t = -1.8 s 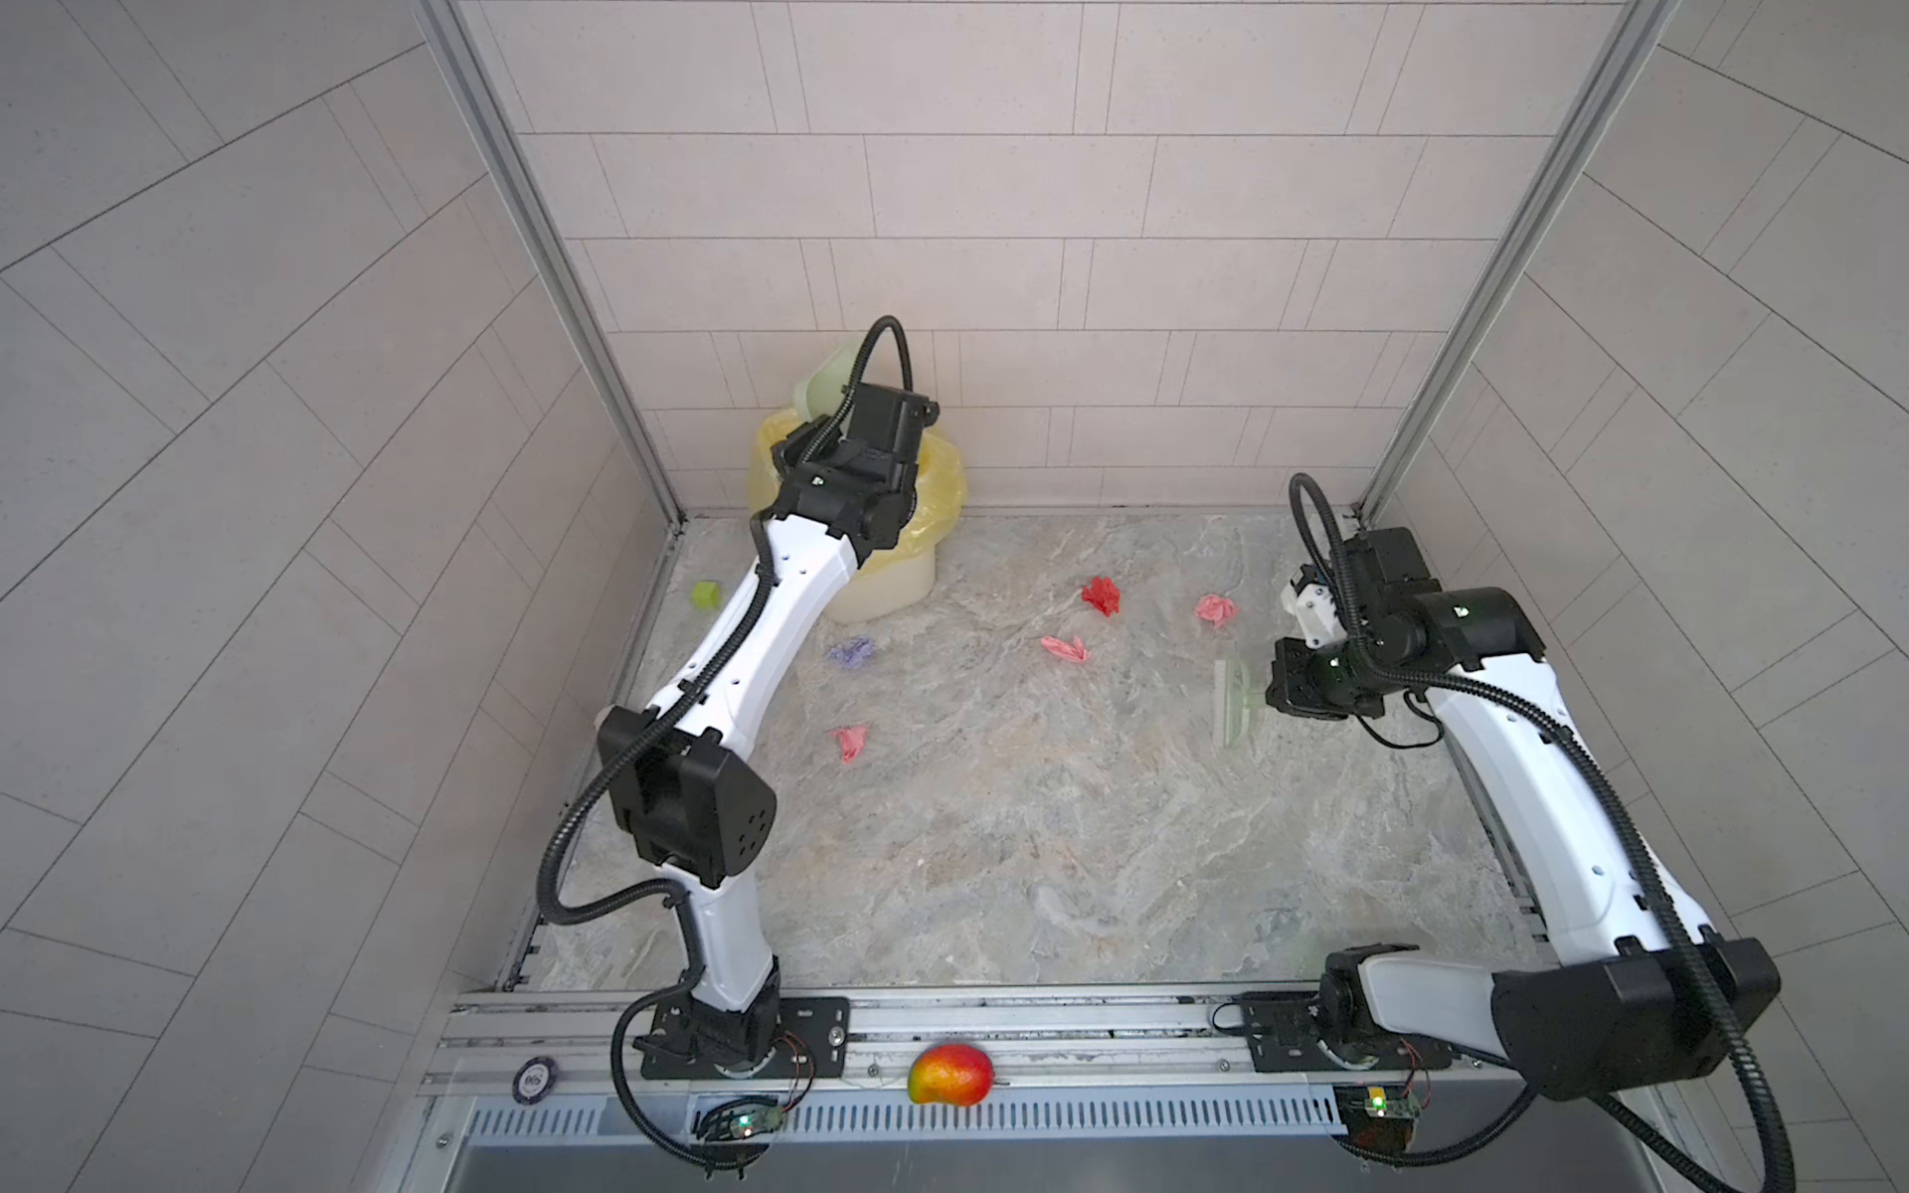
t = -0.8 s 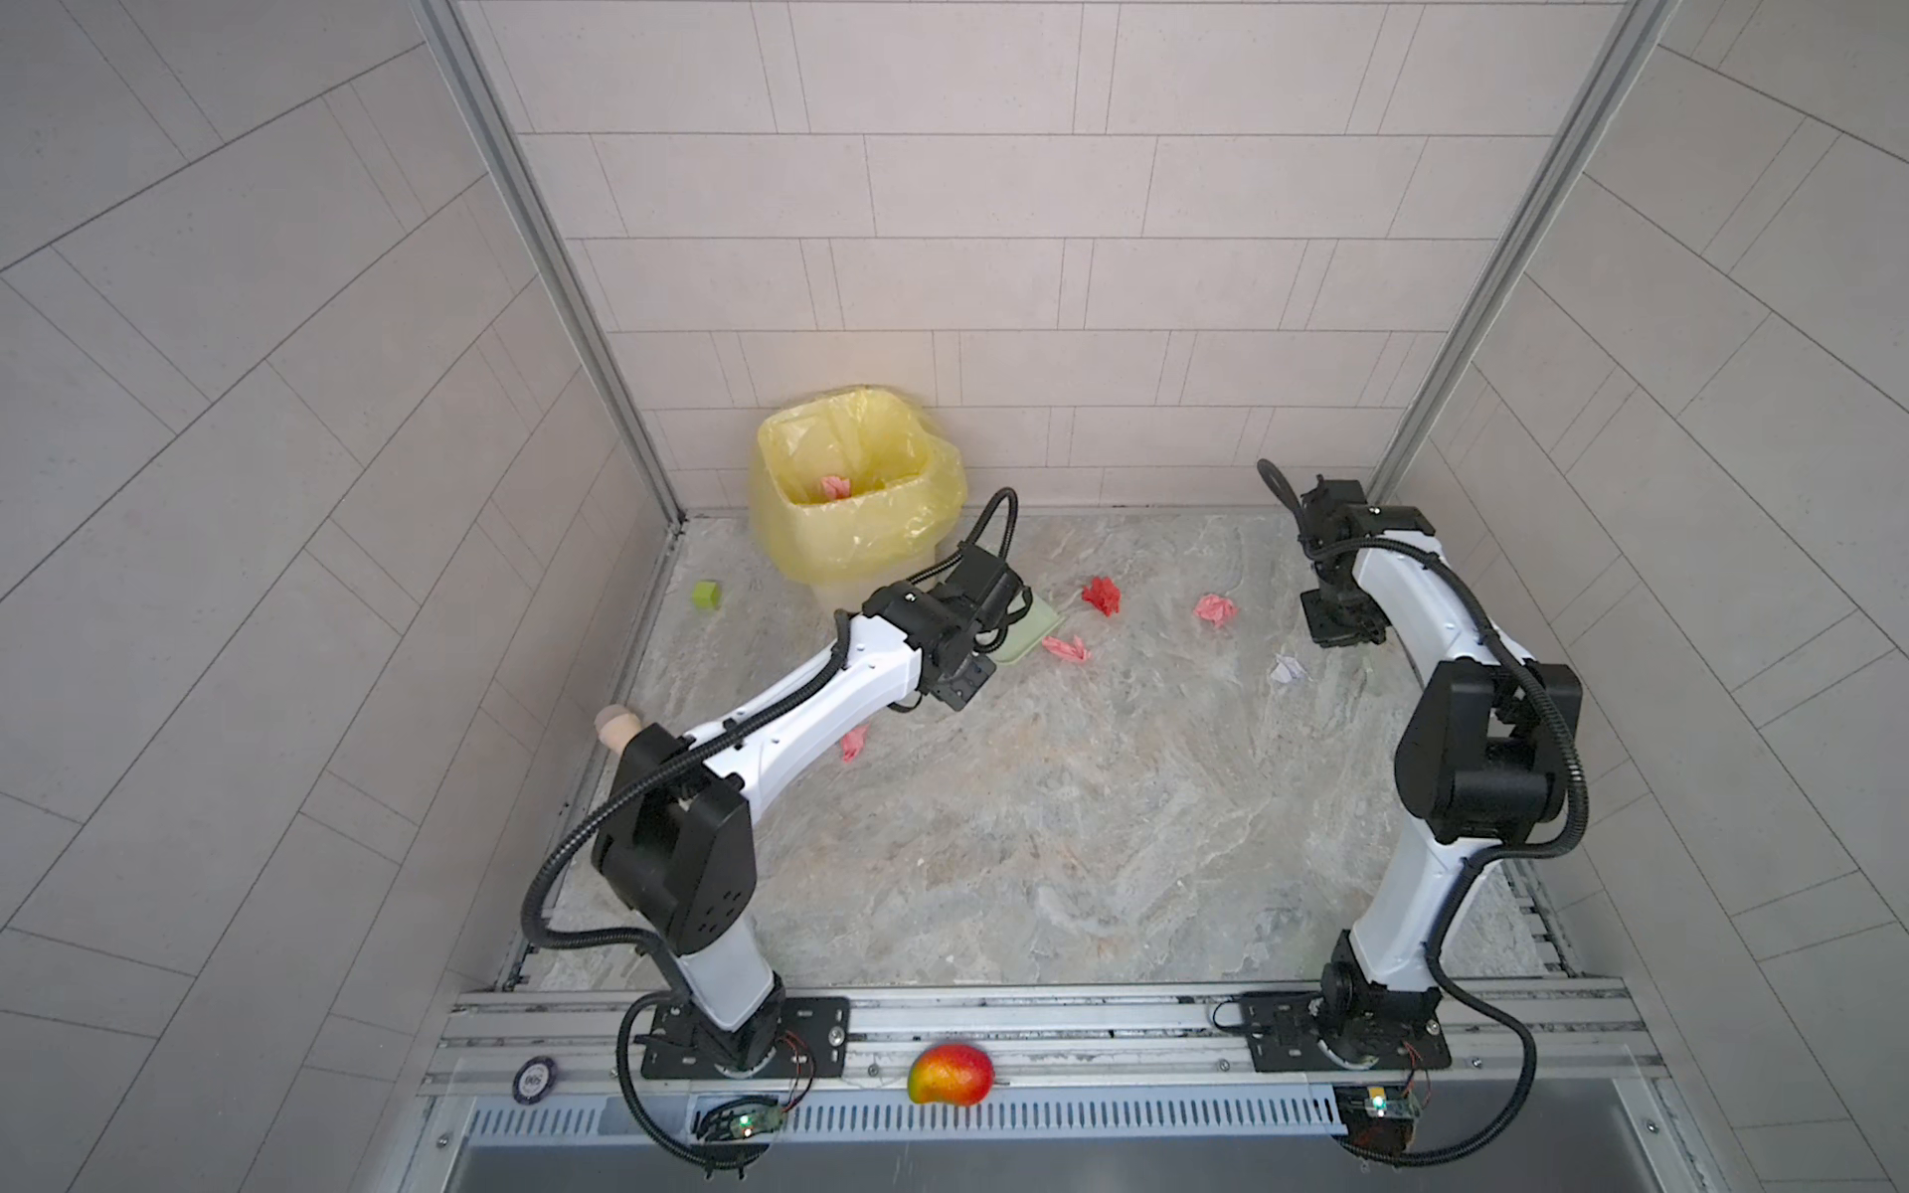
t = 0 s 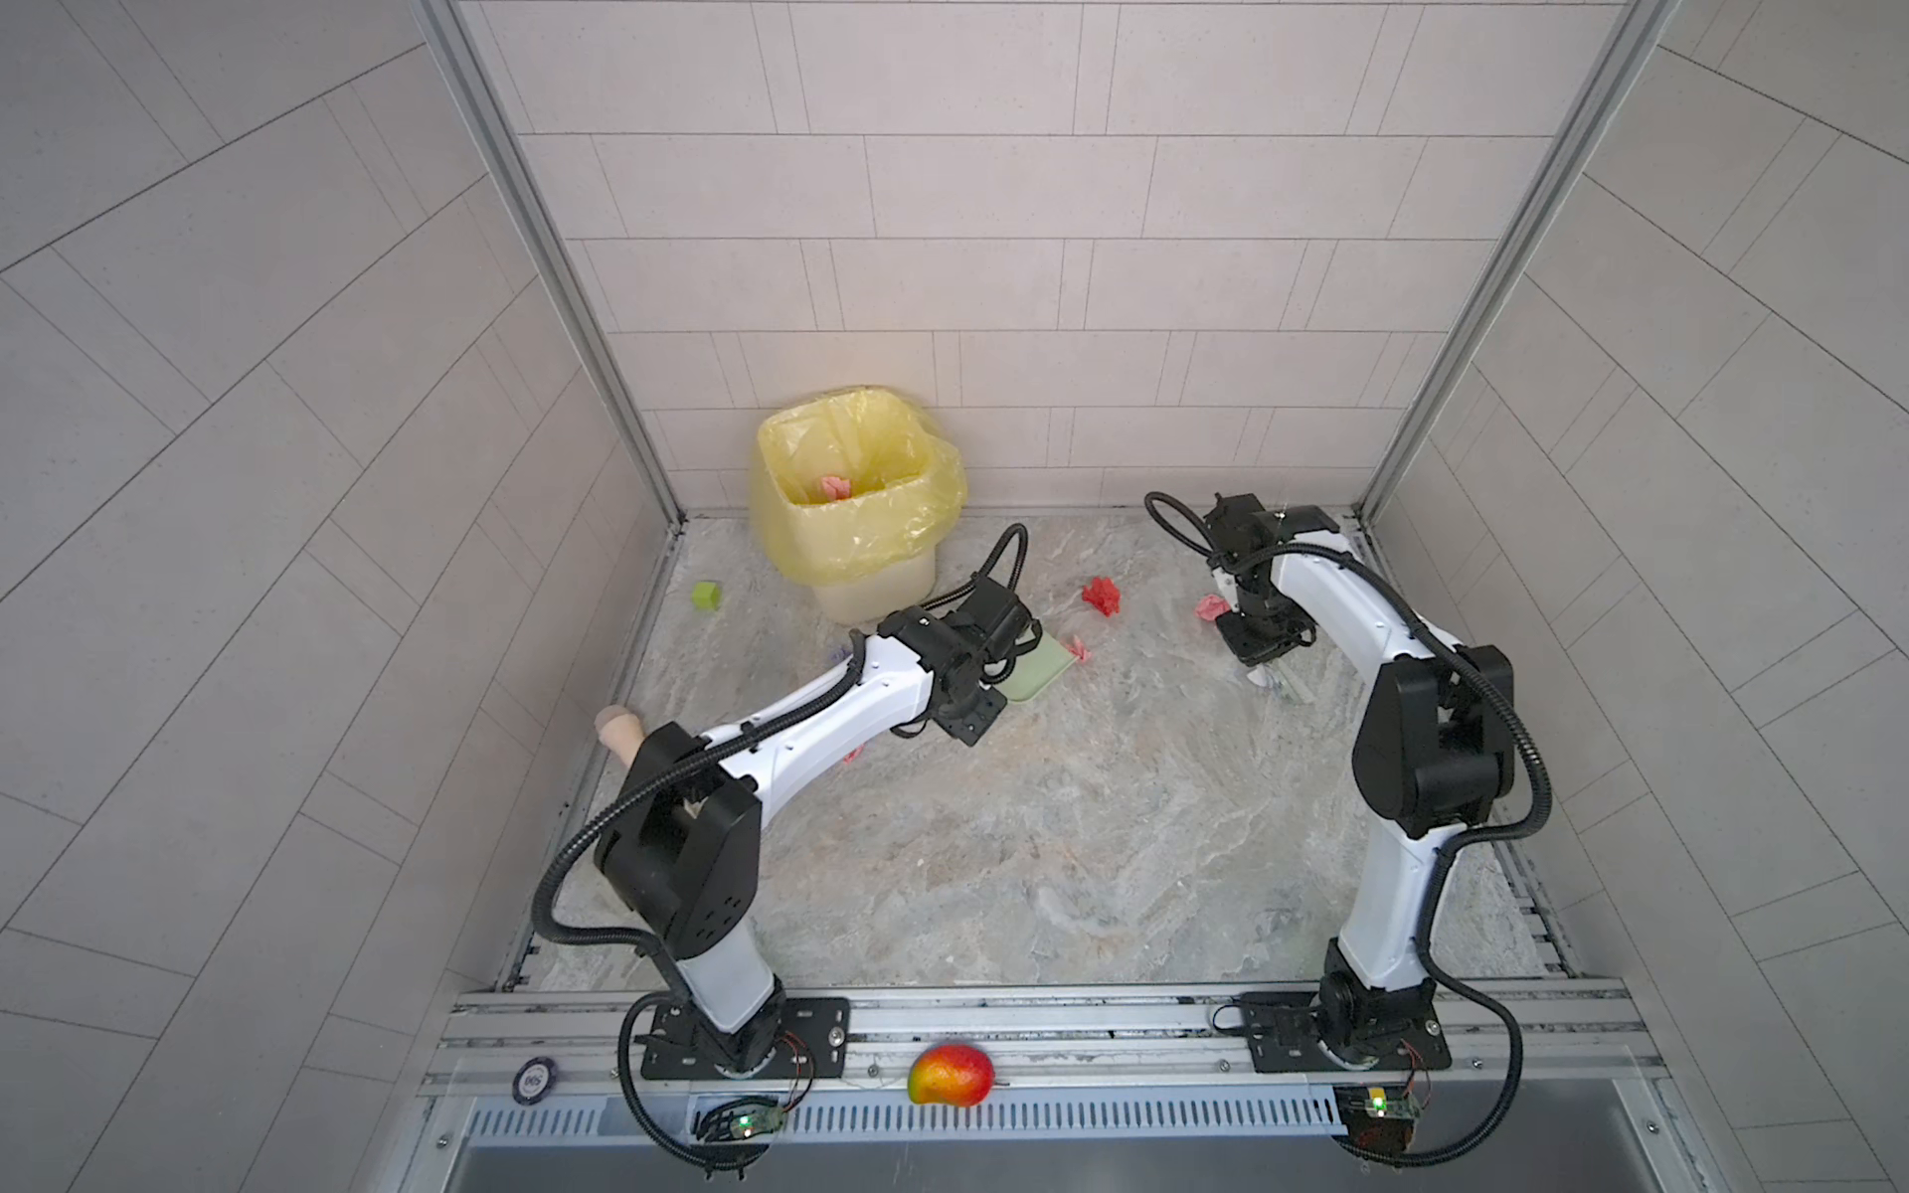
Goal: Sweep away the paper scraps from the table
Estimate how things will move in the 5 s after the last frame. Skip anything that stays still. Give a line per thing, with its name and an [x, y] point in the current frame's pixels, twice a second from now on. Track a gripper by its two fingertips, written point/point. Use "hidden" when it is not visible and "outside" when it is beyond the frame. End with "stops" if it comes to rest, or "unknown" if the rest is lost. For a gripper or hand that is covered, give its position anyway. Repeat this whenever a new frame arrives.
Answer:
green dustpan: [1023, 668] [1020, 707] [1050, 769] [1104, 772] [1110, 775] [1110, 775] [1110, 775] [1110, 775] [1095, 752] [1017, 660] [872, 548]
green hand brush: [1259, 647] [1202, 719] [1202, 731] [1199, 719] [1196, 719] [1190, 719] [1148, 734] [1139, 752] [1182, 737] stops
white paper scrap: [1259, 674] [1175, 728] [1160, 749] [1160, 749] [1160, 749] [1160, 749] [1134, 778] [1113, 796] [1100, 771] [1023, 676] [880, 561]
left gripper: [987, 680]/[999, 695] [981, 713]/[993, 728] [1011, 767]/[1020, 784] [1059, 764]/[1068, 781] [1065, 764]/[1074, 781] [1065, 764]/[1074, 781] [1065, 764]/[1074, 781] [1068, 767]/[1077, 784] [1049, 749]/[1060, 767] [973, 675]/[987, 689] [832, 579]/[849, 588]
right gripper: [1244, 650]/[1259, 653] [1181, 713]/[1196, 707] [1190, 704]/[1205, 698] [1187, 695]/[1202, 689] [1184, 695]/[1199, 689] [1181, 695]/[1196, 692] [1154, 707]/[1169, 707] [1151, 713]/[1163, 719] [1200, 709]/[1210, 717] [1216, 710]/[1225, 719] [1222, 717]/[1229, 728]

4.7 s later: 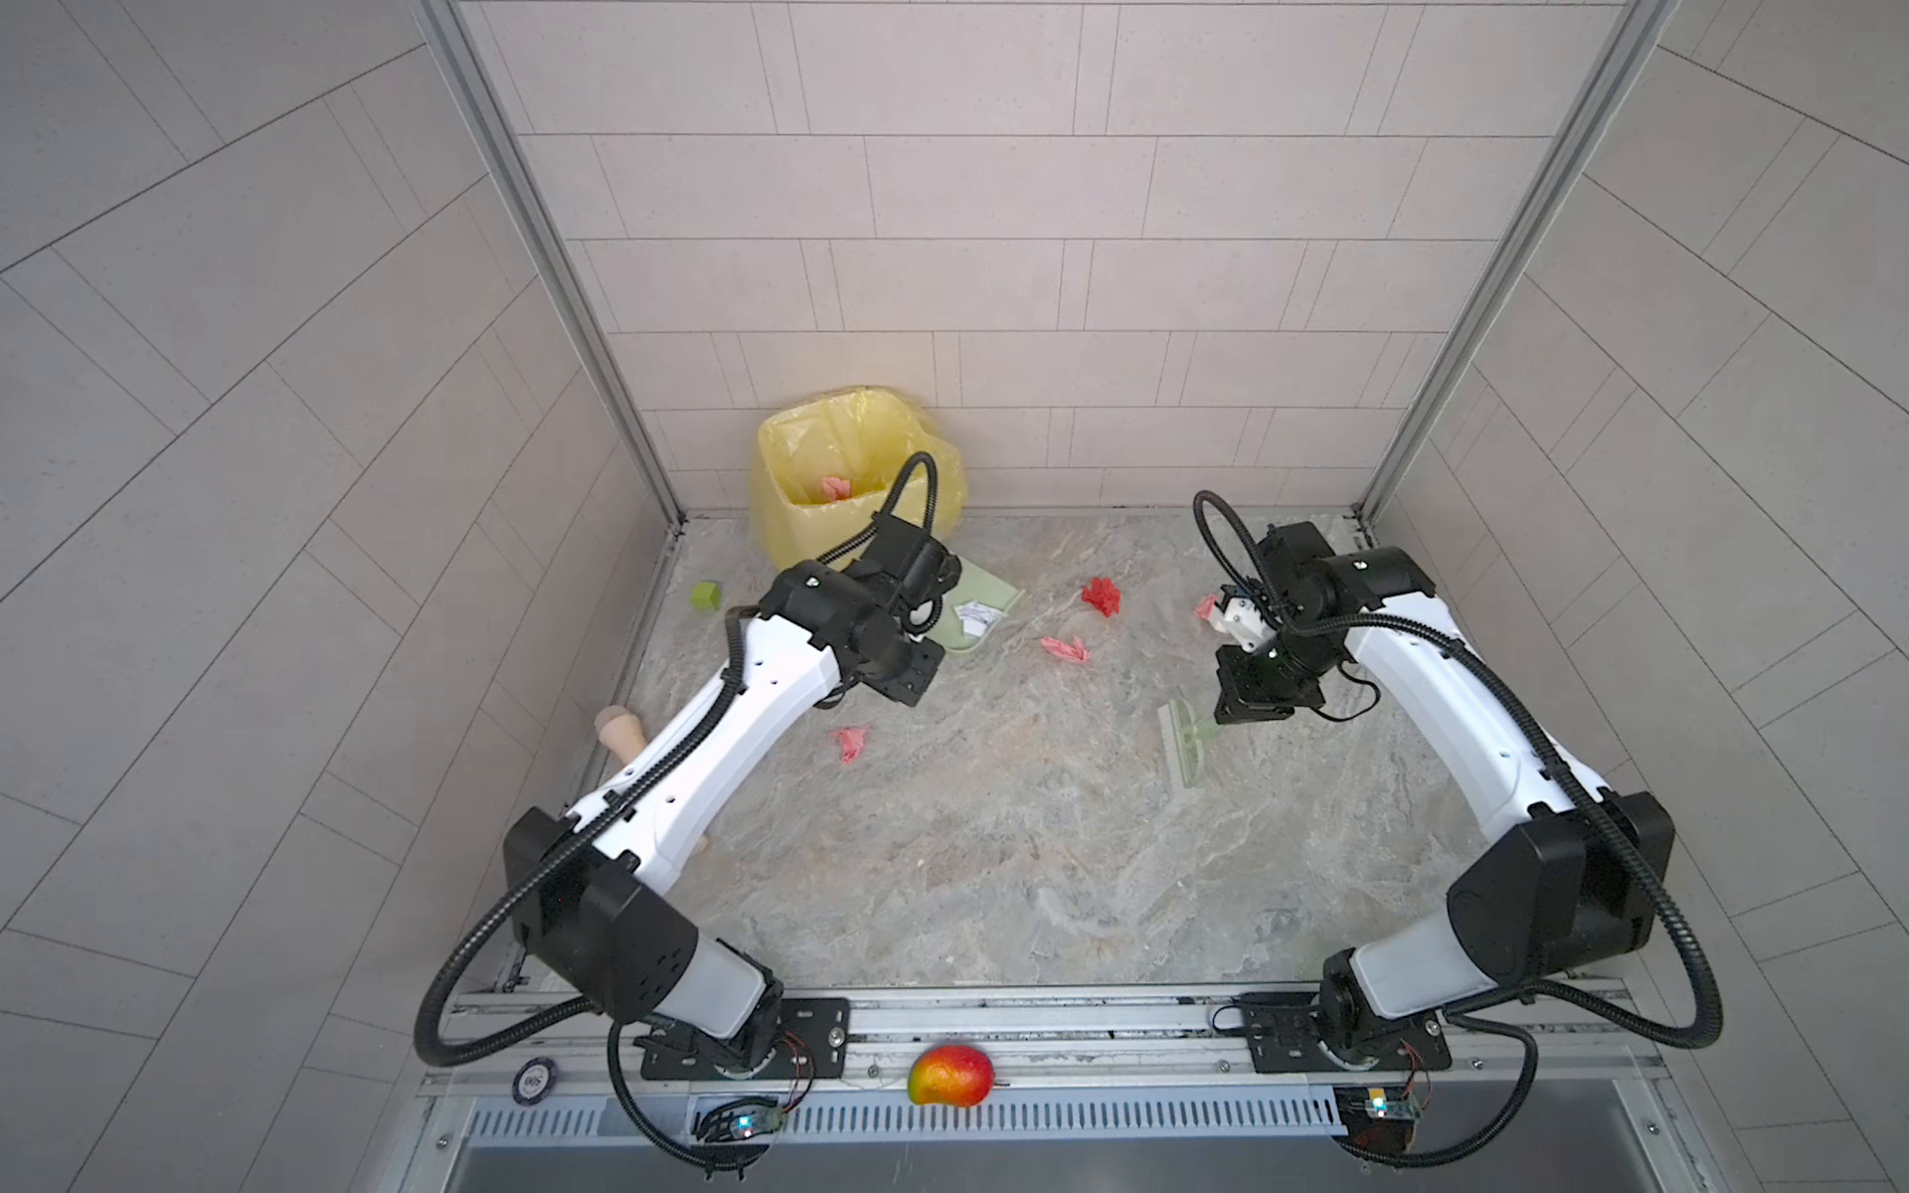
green dustpan: [969, 605] [811, 513] [730, 470] [756, 441] [769, 406] [792, 417] [794, 411] [785, 415] [782, 454] [783, 510] [789, 559]
green hand brush: [1193, 740] [1196, 745] [1199, 743] [1194, 742] [1183, 740] [1178, 740] [1174, 738] [1122, 738] [1026, 736] [920, 730] [846, 727]
white paper scrap: [975, 620] [821, 525] [740, 486] hidden hidden hidden hidden hidden hidden hidden hidden
left gripper: [928, 629]/[943, 641] [774, 549]/[792, 555] [706, 502]/[724, 508] [737, 476]/[754, 477] [752, 449]/[766, 440] [764, 456]/[776, 443] [764, 452]/[776, 438] [769, 466]/[785, 462] [773, 510]/[791, 511] [770, 565]/[787, 567] [770, 612]/[788, 616]
right gripper: [1214, 713]/[1223, 722] [1226, 719]/[1232, 731] [1229, 719]/[1235, 731] [1225, 718]/[1231, 730] [1219, 715]/[1225, 727] [1213, 713]/[1219, 725] [1210, 713]/[1216, 725] [1160, 716]/[1166, 728] [1063, 715]/[1069, 727] [955, 709]/[961, 721] [879, 706]/[885, 718]

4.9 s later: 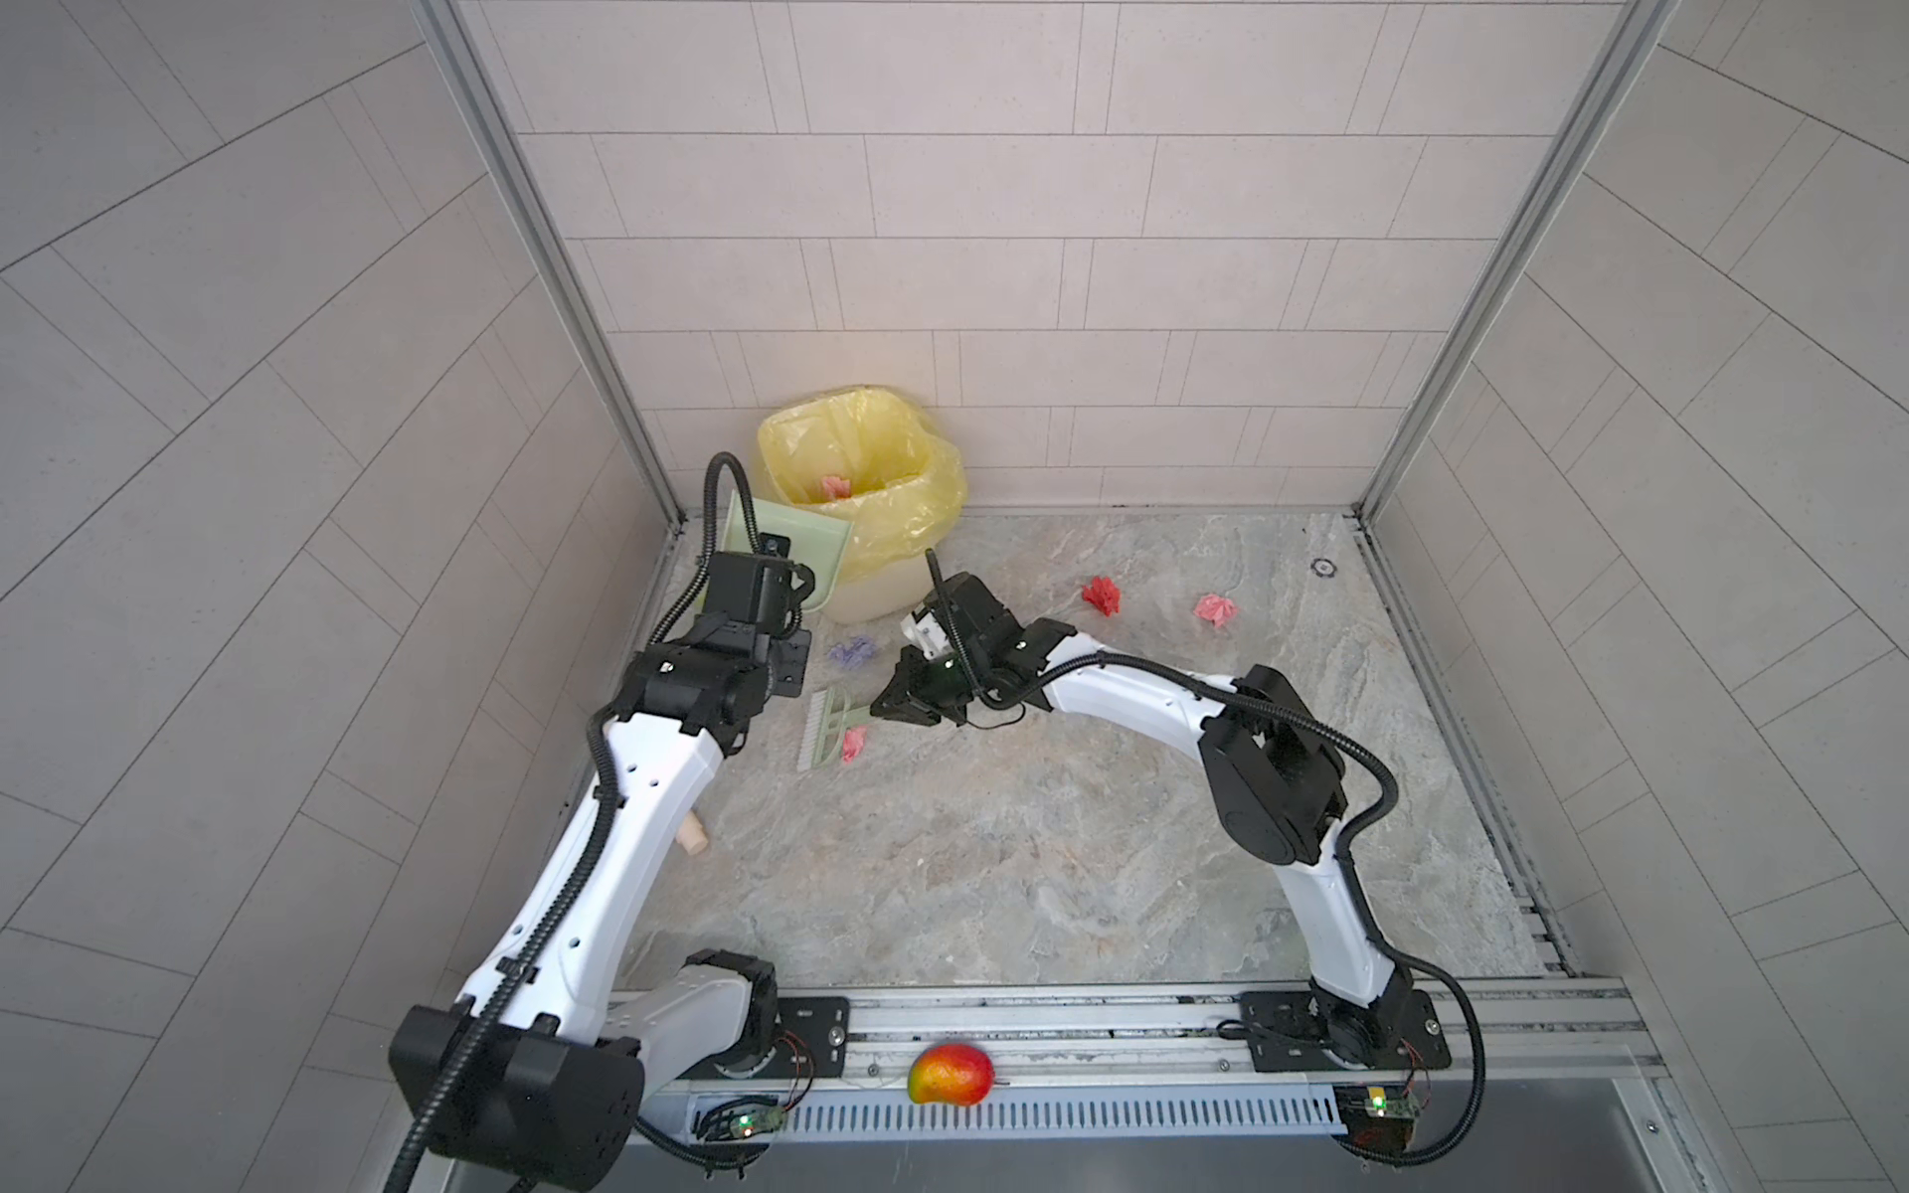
green dustpan: [784, 555] [808, 576] [850, 605] [969, 700] [1014, 795] [1041, 814] [1051, 812] [1053, 811] [1054, 805] [1055, 780] [1008, 659]
green hand brush: [835, 725] [889, 737] [1053, 758] [1127, 734] [1147, 721] [1142, 716] [1142, 721] [1114, 748] [1097, 768] [1150, 742] [1172, 734]
pink paper scrap: [850, 740] [892, 755] [1053, 778] [1100, 767] [1098, 769] [1098, 769] [1098, 769] [1082, 777] [1053, 790] hidden hidden
left gripper: [767, 608]/[784, 611] [784, 626]/[802, 632] [817, 647]/[835, 656] [928, 723]/[941, 736] [972, 799]/[982, 816] [999, 814]/[1008, 832] [1009, 809]/[1018, 827] [1011, 808]/[1020, 826] [1011, 803]/[1020, 821] [1009, 785]/[1020, 803] [963, 684]/[977, 697]
right gripper: [868, 704]/[874, 716] [925, 716]/[931, 728] [1089, 740]/[1095, 752] [1152, 716]/[1160, 726] [1161, 701]/[1173, 708] [1151, 698]/[1163, 701] [1144, 703]/[1158, 703] [1115, 722]/[1130, 724] [1103, 734]/[1117, 741] [1168, 714]/[1178, 722] [1198, 710]/[1204, 721]

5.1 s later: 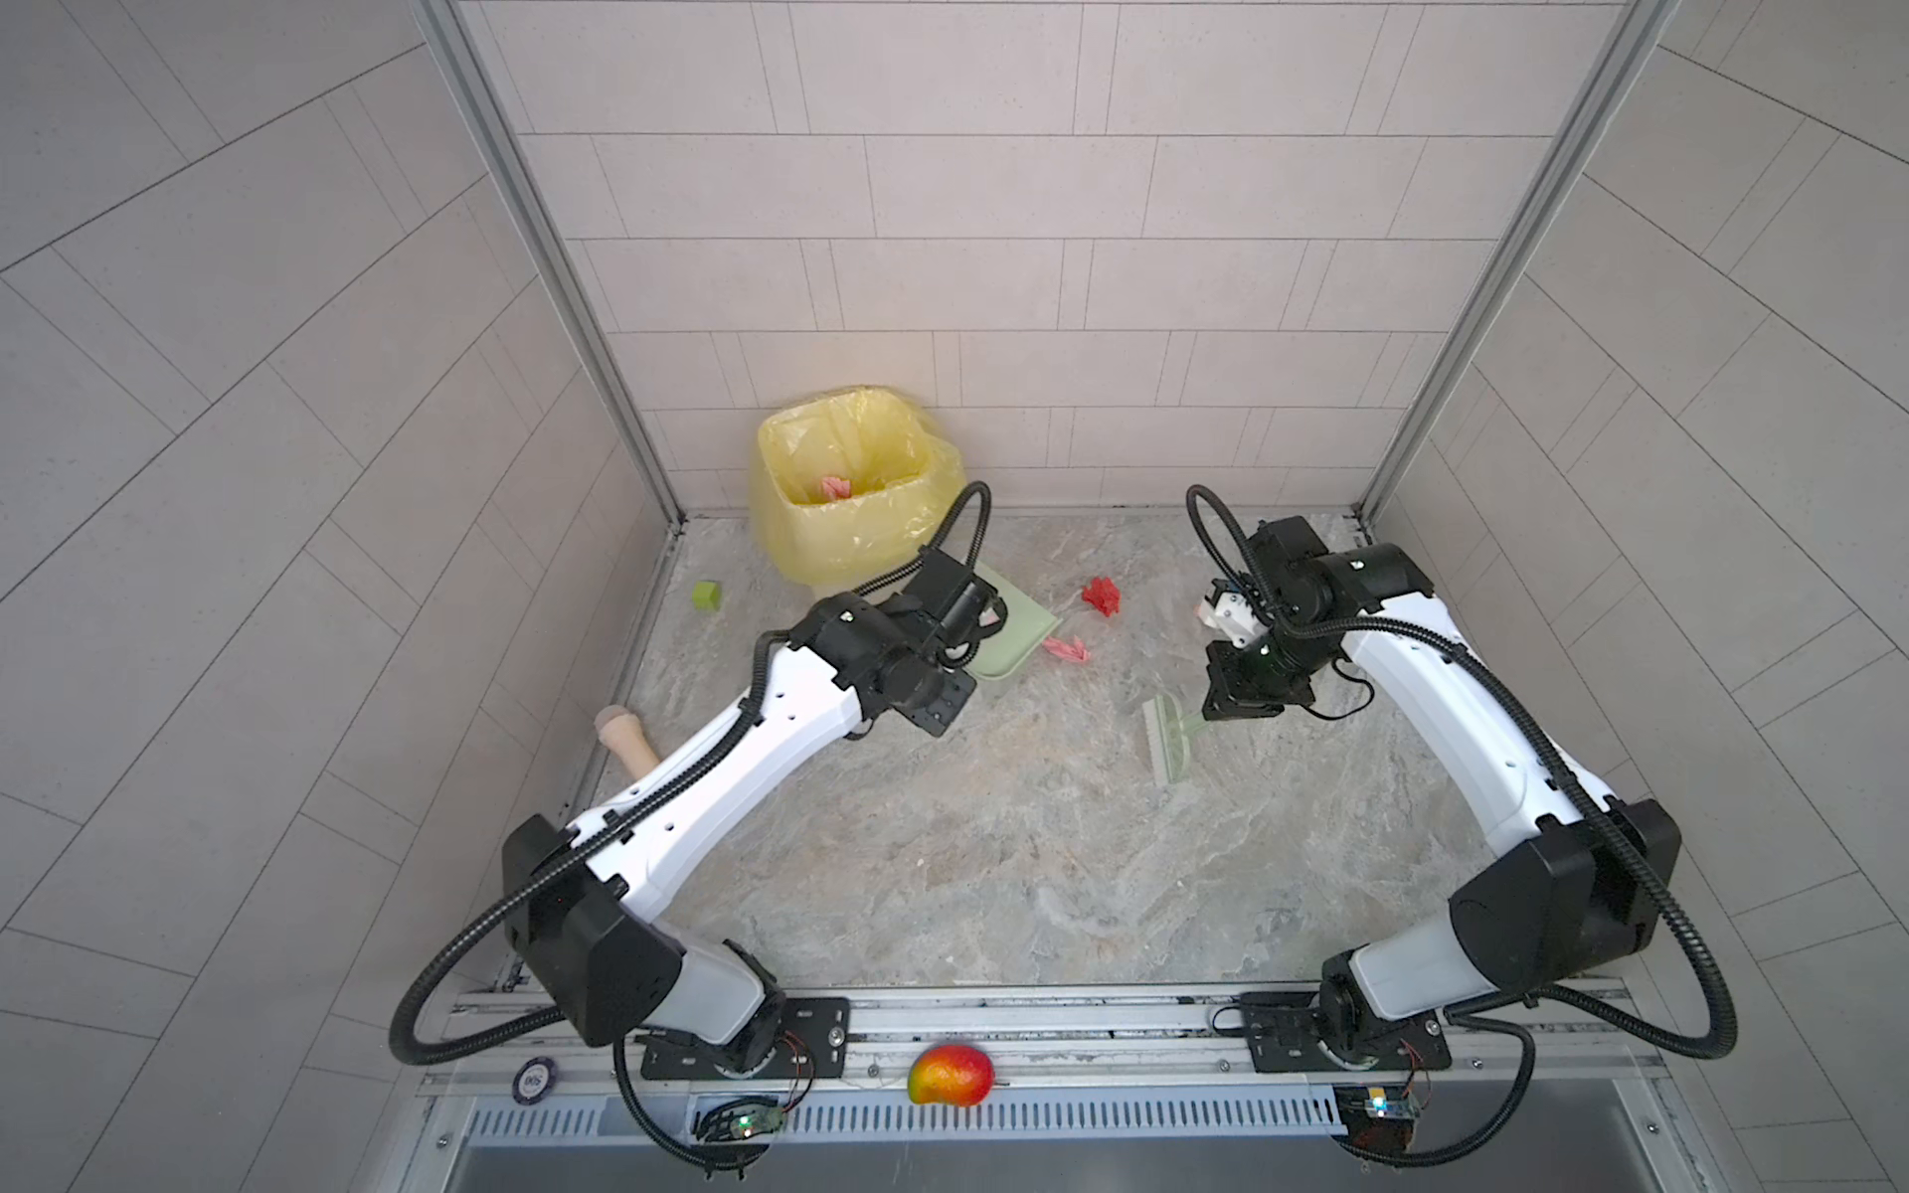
green dustpan: [996, 629] [829, 504] [789, 459] [779, 427] [799, 429] [799, 424] [799, 418] [783, 483] [775, 557] [772, 587] [779, 602]
green hand brush: [1175, 734] [1181, 740] [1187, 741] [1190, 743] [1190, 746] [1178, 741] [1166, 737] [1033, 729] [896, 694] [827, 667] [834, 659]
left gripper: [951, 659]/[966, 671] [796, 546]/[814, 555] [764, 501]/[782, 504] [760, 469]/[776, 467] [770, 471]/[782, 459] [771, 467]/[783, 455] [773, 462]/[784, 450] [772, 538]/[790, 539] [761, 612]/[779, 615] [757, 639]/[775, 642] [762, 653]/[779, 656]
right gripper: [1202, 710]/[1208, 722] [1208, 716]/[1217, 728] [1218, 716]/[1224, 727] [1223, 719]/[1229, 731] [1223, 722]/[1229, 734] [1213, 719]/[1219, 731] [1202, 716]/[1208, 728] [1069, 716]/[1075, 728] [930, 688]/[935, 700] [857, 669]/[861, 679] [862, 663]/[868, 672]

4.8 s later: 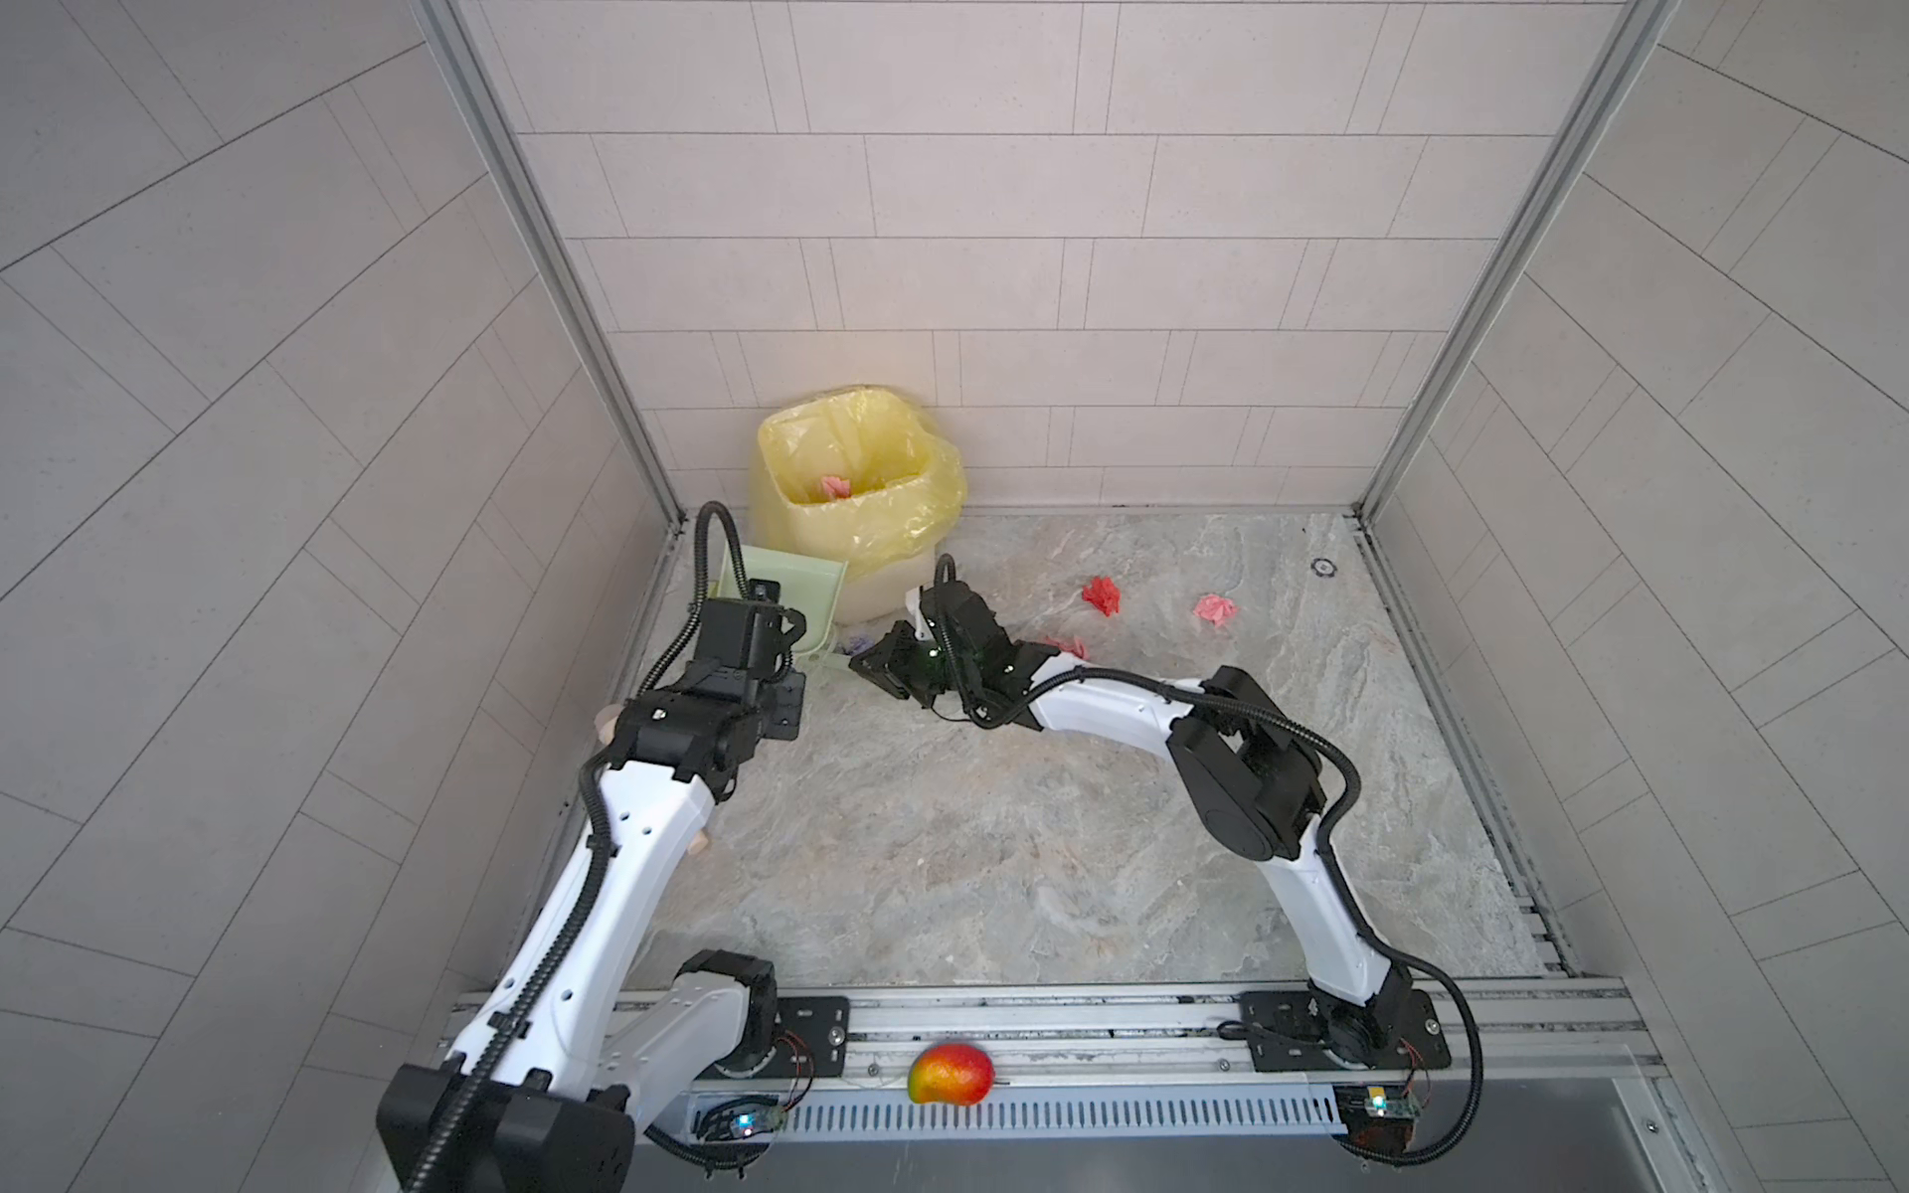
green dustpan: [778, 602] [781, 602] [785, 608] [800, 615] [851, 635] [934, 698] [1011, 773] [1065, 814] [1089, 808] stops
green hand brush: [820, 653] [849, 665] [918, 697] [964, 691] [1006, 706] [1093, 726] [1176, 721] [1226, 737] [1205, 749] [1193, 753] [1160, 764]
blue paper scrap: [853, 650] [861, 662] [923, 695] [979, 721] [1016, 730] [1090, 748] [1151, 764] [1151, 764] [1151, 764] [1149, 766] [1114, 781]
left gripper: [761, 653]/[778, 656] [763, 653]/[781, 656] [767, 657]/[785, 660] [778, 661]/[796, 666] [820, 678]/[838, 686] [894, 727]/[909, 739] [965, 783]/[976, 799] [1017, 811]/[1026, 829] [1044, 799]/[1053, 817] stops
right gripper: [847, 659]/[853, 668] [880, 667]/[886, 676] [949, 697]/[955, 706] [990, 691]/[996, 700] [1030, 704]/[1036, 713] [1119, 725]/[1125, 734] [1200, 720]/[1207, 729] [1226, 722]/[1238, 725] [1208, 728]/[1220, 734] [1194, 734]/[1206, 738] [1163, 742]/[1175, 747]

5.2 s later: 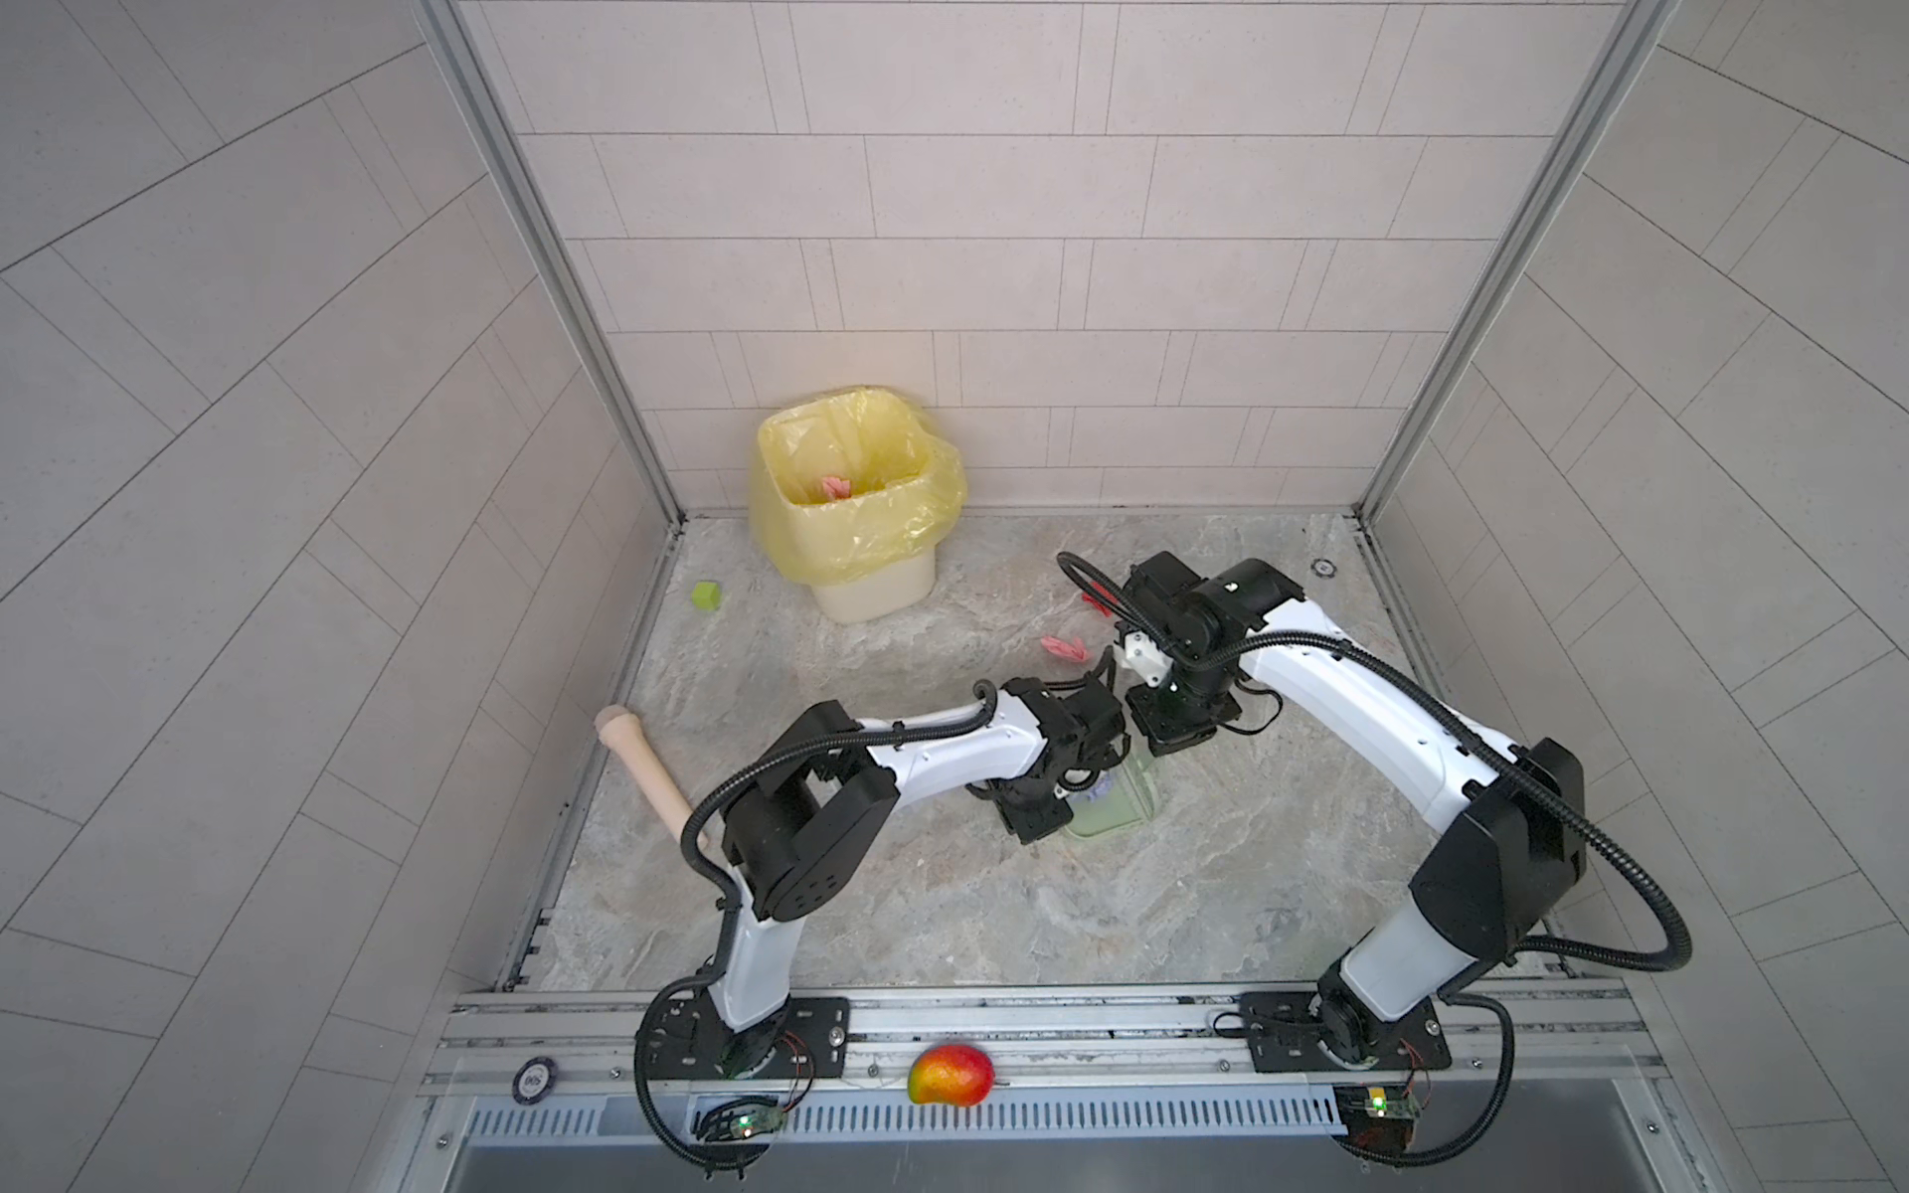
green dustpan: [1098, 802] [1098, 802] [1090, 764] [1019, 654] [863, 551] [754, 498] [750, 455] [775, 428] [813, 423] [809, 414] [816, 407]
green hand brush: [1142, 769] [1158, 762] [1181, 742] [1176, 734] [1176, 736] [1181, 732] [1172, 746] stops
blue paper scrap: [1092, 790] [1086, 790] [1083, 754] [1010, 653] [855, 560] [755, 501] [767, 456] hidden hidden hidden hidden
left gripper: [1053, 790]/[1062, 808] [1053, 790]/[1062, 808] [1040, 767]/[1052, 785] [971, 681]/[985, 694] [822, 590]/[840, 599] [725, 536]/[743, 542] [727, 488]/[744, 493] [753, 466]/[769, 463] [781, 460]/[793, 447] stops
right gripper: [1148, 746]/[1160, 752] [1172, 735]/[1184, 741] [1201, 726]/[1210, 734] [1197, 722]/[1206, 731] [1199, 724]/[1205, 733] [1205, 717]/[1211, 729] [1199, 728]/[1205, 740] stops

